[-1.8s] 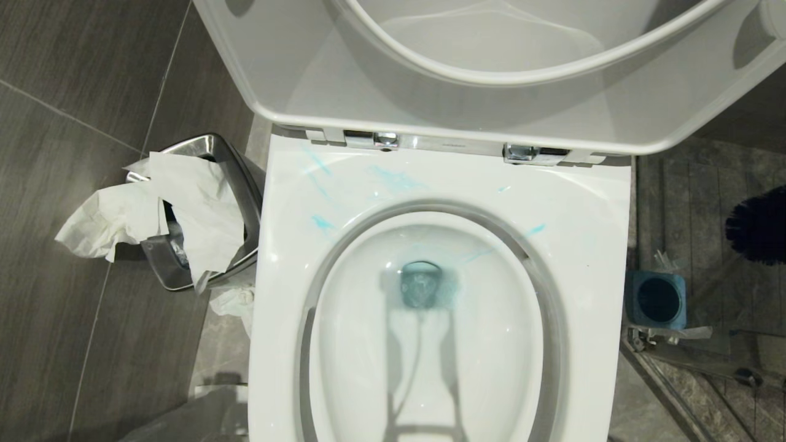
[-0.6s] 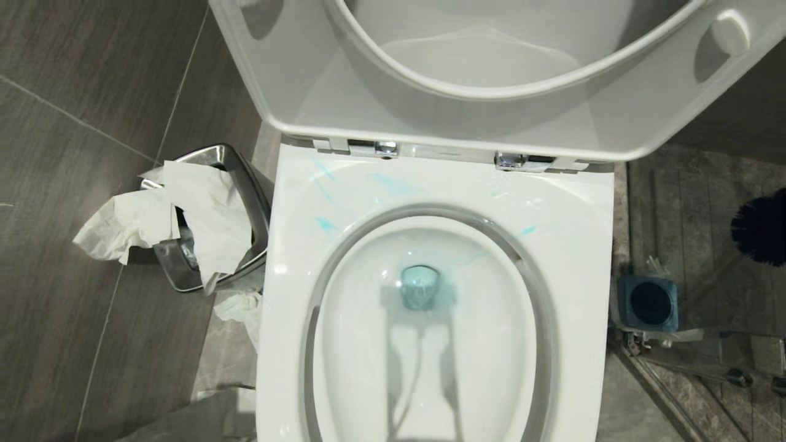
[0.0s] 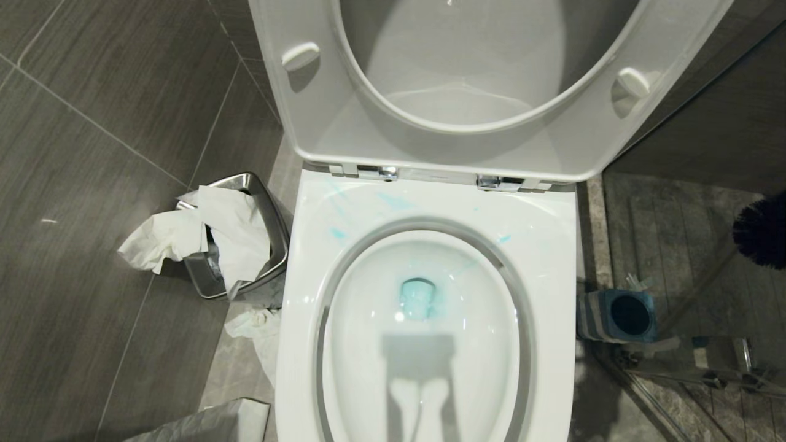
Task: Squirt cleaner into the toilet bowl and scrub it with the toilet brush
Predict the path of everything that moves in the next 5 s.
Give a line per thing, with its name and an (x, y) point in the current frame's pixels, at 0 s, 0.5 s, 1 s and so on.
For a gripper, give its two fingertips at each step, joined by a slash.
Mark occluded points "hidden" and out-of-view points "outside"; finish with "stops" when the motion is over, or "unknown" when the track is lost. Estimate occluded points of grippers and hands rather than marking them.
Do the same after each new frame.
toilet brush with white handle and black bristles: (765, 231) (765, 233) (765, 236) (765, 240) (761, 255) (728, 237) (694, 219) (594, 171) (508, 198) (466, 237) (437, 259)
robot's right gripper: outside outside outside outside outside outside outside (617, 108)/(628, 109) (512, 161)/(522, 162) (471, 204)/(480, 205) (445, 230)/(452, 230)

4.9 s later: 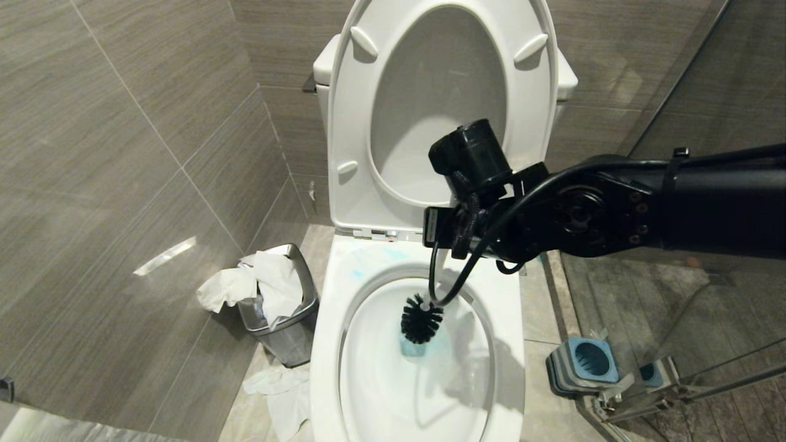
toilet brush with white handle and black bristles: (437, 258) (434, 270) (432, 283) (434, 288) (446, 281) (437, 287) (426, 294) (437, 281) (448, 268) (447, 263) (427, 259)
robot's right gripper: (447, 227)/(455, 228) (438, 255)/(445, 256) (435, 270)/(442, 270) (443, 256)/(451, 256) (456, 252)/(465, 251) (439, 264)/(446, 263) (430, 282)/(437, 282) (436, 265)/(444, 264) (449, 253)/(458, 252) (448, 247)/(456, 247) (425, 241)/(432, 241)

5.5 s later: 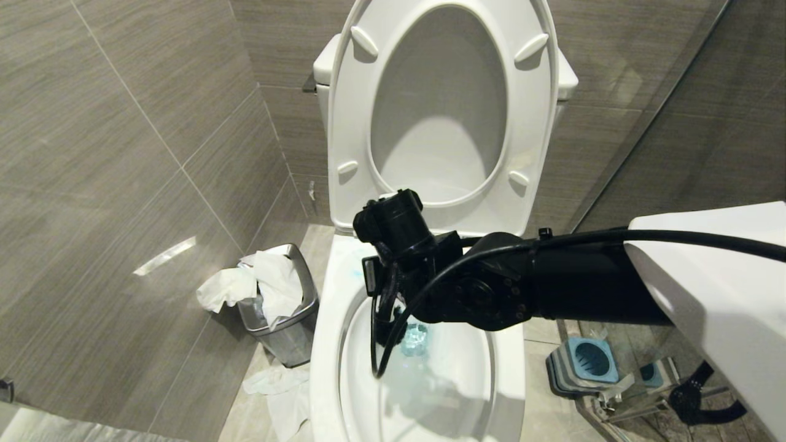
toilet brush with white handle and black bristles: (392, 274) (405, 311) (445, 306) (456, 292) (426, 277) (404, 284) (397, 334) (455, 322) (474, 290) (434, 268) (387, 293)
robot's right gripper: (391, 260)/(398, 258) (396, 292)/(404, 290) (452, 305)/(461, 304) (469, 273)/(477, 272) (432, 238)/(439, 237) (385, 265)/(392, 263) (391, 317)/(399, 313) (450, 310)/(459, 307) (474, 276)/(482, 275) (434, 246)/(442, 245) (383, 276)/(391, 274)

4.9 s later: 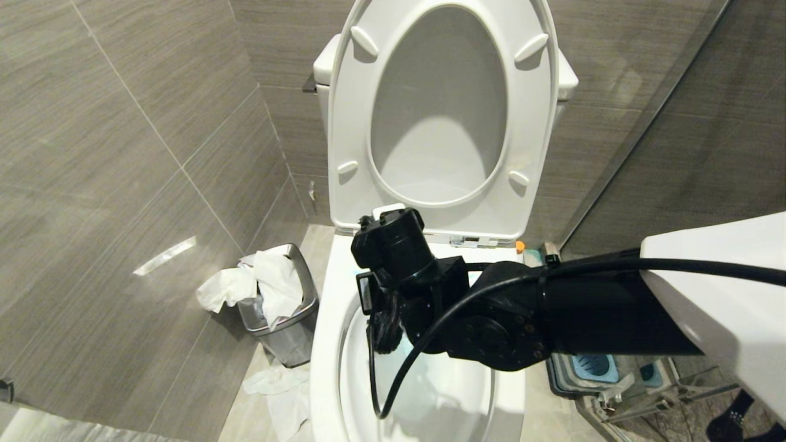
toilet brush with white handle and black bristles: (387, 286) (394, 332) (447, 331) (478, 300) (449, 268) (431, 277) (417, 298) (421, 283) (427, 268) (422, 272) (417, 277)
robot's right gripper: (386, 270)/(394, 269) (390, 313)/(399, 310) (446, 316)/(455, 314) (481, 288)/(490, 287) (450, 255)/(459, 254) (429, 261)/(437, 259) (417, 287)/(424, 286) (422, 265)/(429, 264) (424, 259)/(431, 258) (418, 282)/(425, 281) (415, 271)/(423, 269)

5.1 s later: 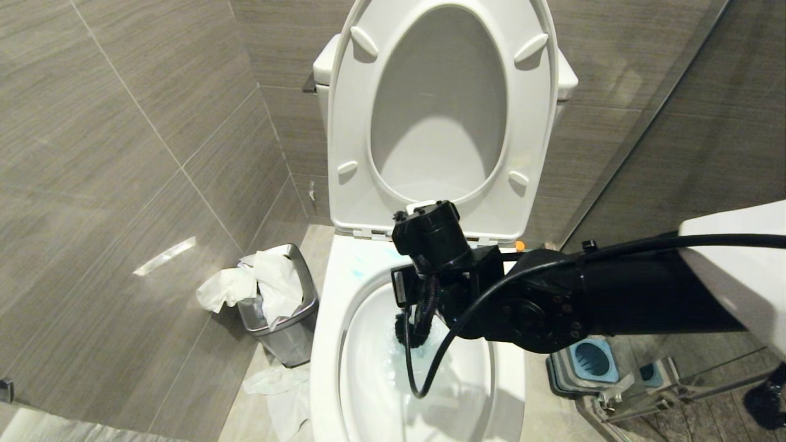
toilet brush with white handle and black bristles: (416, 277) (416, 282) (415, 286) (412, 288) (423, 258) (441, 255) (441, 280) (432, 313) (402, 301) (414, 274) (451, 289)
robot's right gripper: (416, 267)/(424, 266) (430, 250)/(439, 249) (418, 270)/(426, 268) (411, 281)/(418, 279) (418, 248)/(426, 247) (441, 243)/(449, 241) (439, 266)/(447, 264) (433, 303)/(442, 301) (397, 290)/(405, 288) (410, 259)/(417, 257) (451, 272)/(458, 270)

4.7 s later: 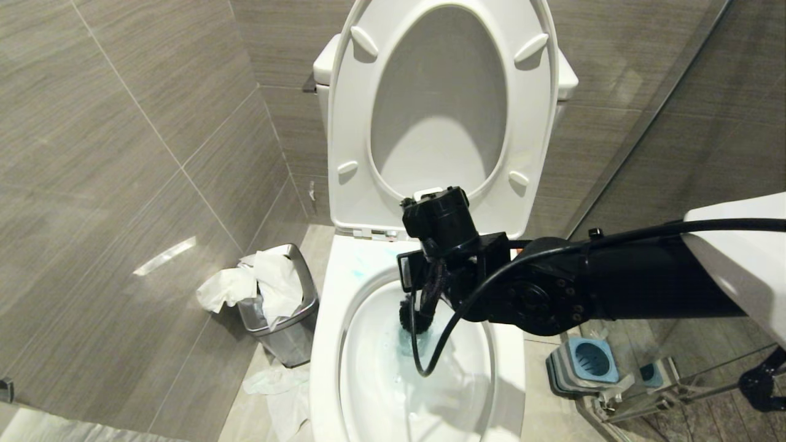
toilet brush with white handle and black bristles: (424, 265) (465, 301) (424, 328) (394, 278) (427, 250) (468, 293) (454, 288) (436, 280) (427, 275) stops
robot's right gripper: (421, 254)/(429, 253) (461, 288)/(469, 286) (421, 316)/(430, 313) (388, 268)/(396, 266) (424, 234)/(432, 233) (463, 276)/(471, 274) (425, 332)/(434, 328) (409, 283)/(418, 281) (426, 267)/(433, 265) (414, 290)/(421, 288) (417, 275)/(424, 274)

